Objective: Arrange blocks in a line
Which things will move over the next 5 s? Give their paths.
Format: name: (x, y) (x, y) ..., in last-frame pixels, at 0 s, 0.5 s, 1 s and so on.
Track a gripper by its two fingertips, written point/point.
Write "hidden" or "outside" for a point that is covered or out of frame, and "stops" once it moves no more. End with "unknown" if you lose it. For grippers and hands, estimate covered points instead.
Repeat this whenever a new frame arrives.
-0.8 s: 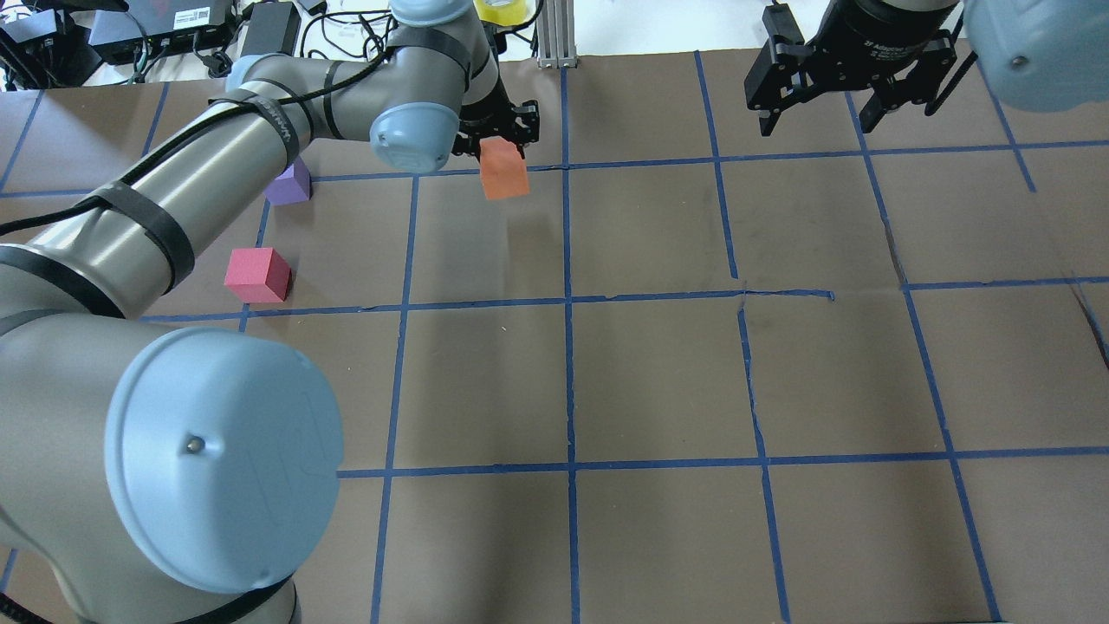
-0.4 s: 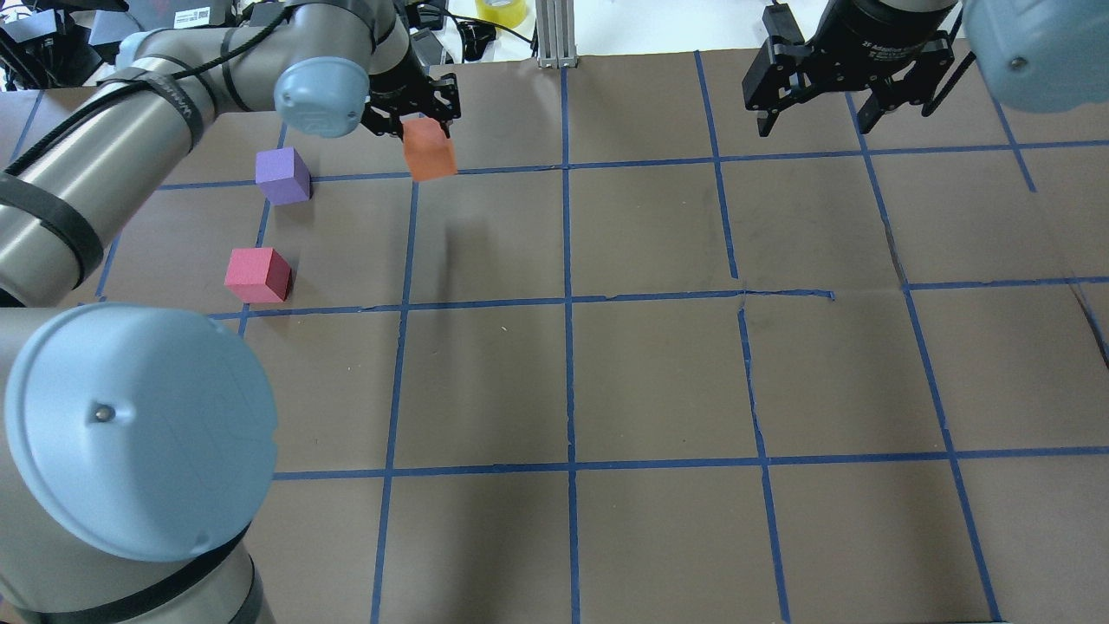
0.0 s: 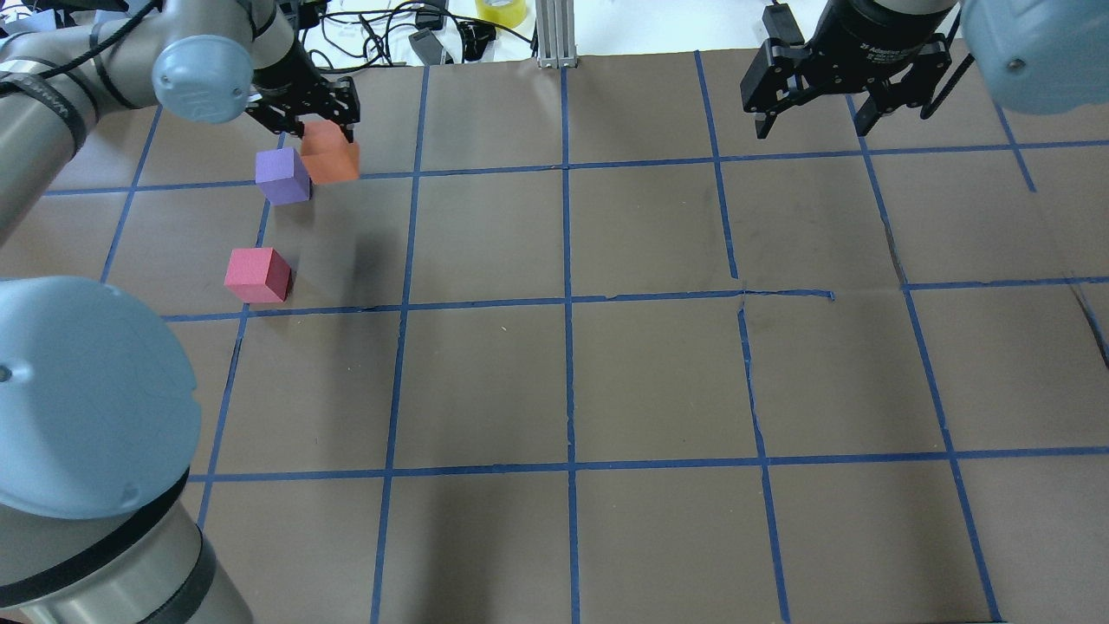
orange block: (329, 153) (267, 174) (262, 188) (263, 200) (265, 212) (269, 216) stops
robot's left gripper: (318, 143)/(351, 137) (250, 167)/(282, 163) (247, 191)/(278, 188) (250, 199)/(281, 196) (255, 202)/(285, 200) (258, 204)/(288, 202) (261, 210)/(291, 209) (262, 214)/(293, 212) (254, 208)/(294, 206) (233, 192)/(277, 191) (224, 177)/(271, 176)

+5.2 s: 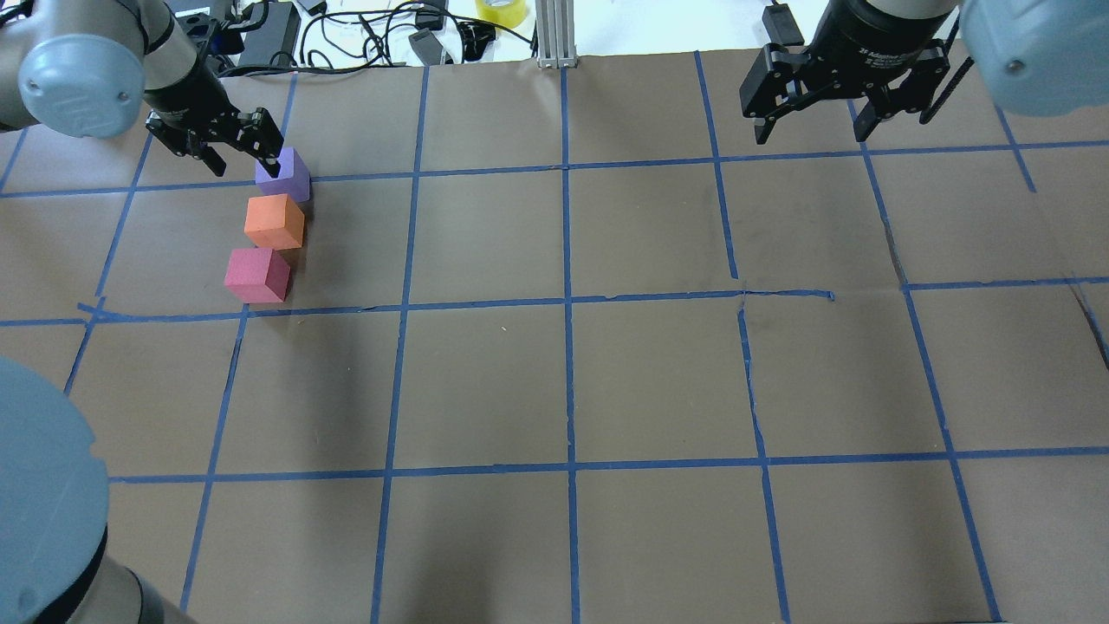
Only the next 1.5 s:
robot's left gripper: (226, 172)/(275, 172) (243, 180)/(300, 180) (259, 195)/(329, 197) (274, 199)/(350, 202)

